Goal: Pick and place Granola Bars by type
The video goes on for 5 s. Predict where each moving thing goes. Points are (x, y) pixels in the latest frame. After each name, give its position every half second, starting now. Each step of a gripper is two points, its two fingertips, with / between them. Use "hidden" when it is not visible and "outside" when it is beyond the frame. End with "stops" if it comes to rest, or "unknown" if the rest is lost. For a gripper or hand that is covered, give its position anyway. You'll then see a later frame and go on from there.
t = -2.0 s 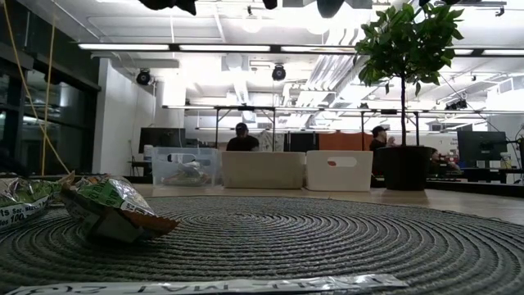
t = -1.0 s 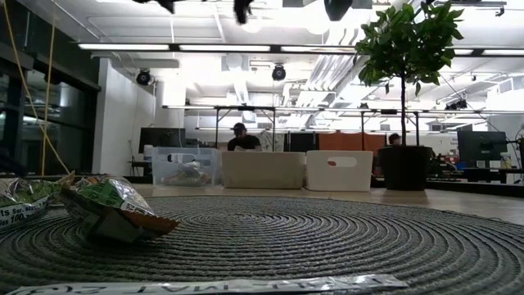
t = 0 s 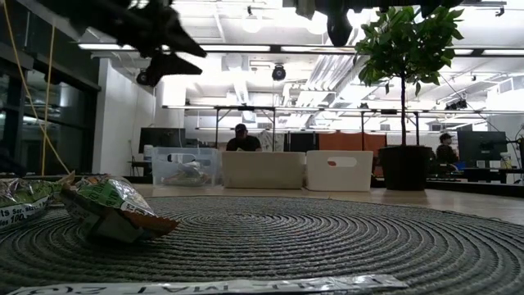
silver-wrapped granola bar: (305, 7) (305, 35) (323, 89) (322, 122) (333, 137) (342, 149) hidden hidden hidden hidden hidden
robot's left gripper: (203, 69)/(207, 54) (179, 41)/(171, 19) (151, 12)/outside (144, 5)/outside (156, 31)/(139, 5) (148, 17)/outside outside outside outside outside (127, 14)/outside
robot's right gripper: outside (294, 36)/(295, 42) (313, 86)/(316, 89) (310, 125)/(314, 128) (327, 142)/(331, 143) (336, 151)/(340, 152) (333, 152)/(341, 153) (312, 137)/(319, 139) (272, 76)/(278, 81) (252, 14)/(257, 26) outside

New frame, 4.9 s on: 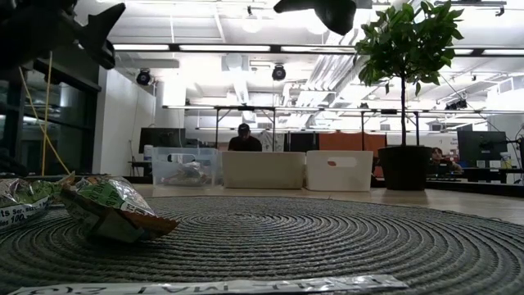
green and orange granola bar: (115, 210) (115, 210) (115, 210) (115, 210) (115, 210) (114, 210) (113, 210) (111, 211) (111, 211) (111, 208) (115, 125)
green and orange granola bar: (43, 192) (43, 192) (43, 192) (43, 192) (43, 192) (42, 192) (41, 192) (39, 192) (39, 192) (20, 192) (18, 191)
silver and blue granola bar: (18, 205) (18, 205) (18, 205) (18, 205) (18, 205) (18, 205) (17, 205) (16, 205) (16, 205) (3, 206) (3, 206)
round gray woven placemat: (254, 241) (254, 241) (254, 241) (254, 241) (254, 241) (254, 241) (253, 241) (252, 241) (252, 241) (237, 241) (236, 241)
robot's left gripper: (125, 7)/outside (133, 29)/(117, 6) (135, 67)/(121, 46) (134, 74)/(121, 53) stops
robot's right gripper: outside/(273, 4) outside outside outside outside/(137, 45) (75, 133)/(149, 161) (83, 162)/(152, 182) (66, 196)/(147, 212) (73, 208)/(151, 220) (78, 211)/(124, 220) (92, 186)/(105, 191)

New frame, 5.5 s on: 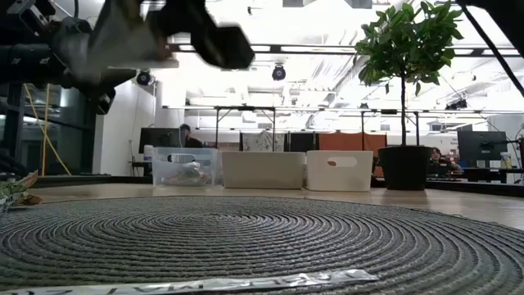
green and orange granola bar: (120, 43) hidden (250, 3) (293, 52) (296, 87) (299, 122) (308, 134) (329, 161) hidden hidden hidden
robot's right gripper: (92, 54)/(100, 61) outside (239, 4)/(241, 6) (287, 56)/(289, 57) (294, 86)/(296, 85) (299, 124)/(301, 123) (309, 136)/(312, 134) (331, 160)/(335, 158) (334, 163)/(341, 158) (302, 140)/(314, 136) (236, 98)/(250, 104)

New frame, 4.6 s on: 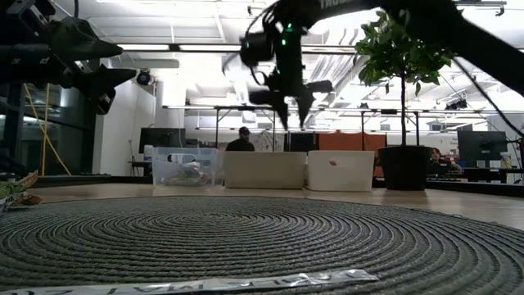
robot's left gripper: (134, 73)/(121, 53) (134, 73)/(121, 53) (134, 73)/(121, 53) (134, 73)/(121, 52) (134, 73)/(121, 52) (134, 73)/(122, 52) (137, 75)/(126, 55) (138, 77)/(129, 56) (137, 72)/(128, 51) (127, 45)/(111, 19) outside
robot's right gripper: (290, 132)/(302, 129) (222, 88)/(236, 95) (165, 22)/(183, 41) outside outside outside outside/(347, 12) outside/(360, 23) (369, 15)/(365, 42) (397, 40)/(392, 66) (405, 64)/(401, 85)

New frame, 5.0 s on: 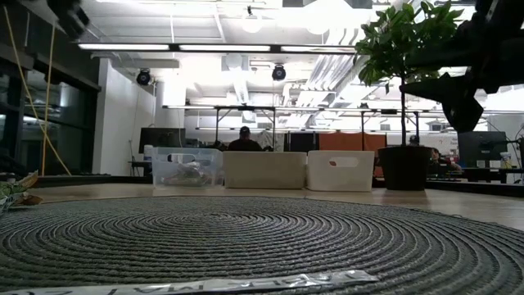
silver and blue granola bar: (2, 206) (2, 206) (2, 206) (2, 206) (2, 206) (2, 206) (2, 206) (2, 206) (2, 206) hidden (23, 113)
robot's left gripper: outside outside (113, 3)/outside outside (44, 3)/outside outside outside outside outside outside outside
robot's right gripper: (405, 64)/(401, 85) (400, 79)/(400, 94) (399, 83)/(401, 95) (400, 84)/(400, 95) (400, 82)/(400, 95) (401, 84)/(400, 96) stops

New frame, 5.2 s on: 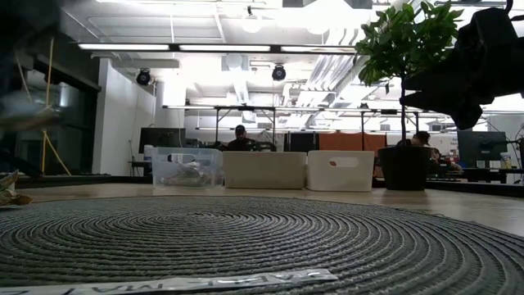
silver and blue granola bar: (23, 113) (139, 14) (201, 22) hidden (255, 14) (262, 43) (266, 63) (249, 99) (255, 134) hidden hidden
robot's left gripper: outside (147, 18)/(152, 11) (222, 25)/(225, 21) outside (262, 0)/outside (264, 49)/(263, 44) (270, 63)/(270, 59) (252, 98)/(252, 97) (259, 134)/(258, 134) (258, 156)/(258, 156) (260, 160)/(260, 160)

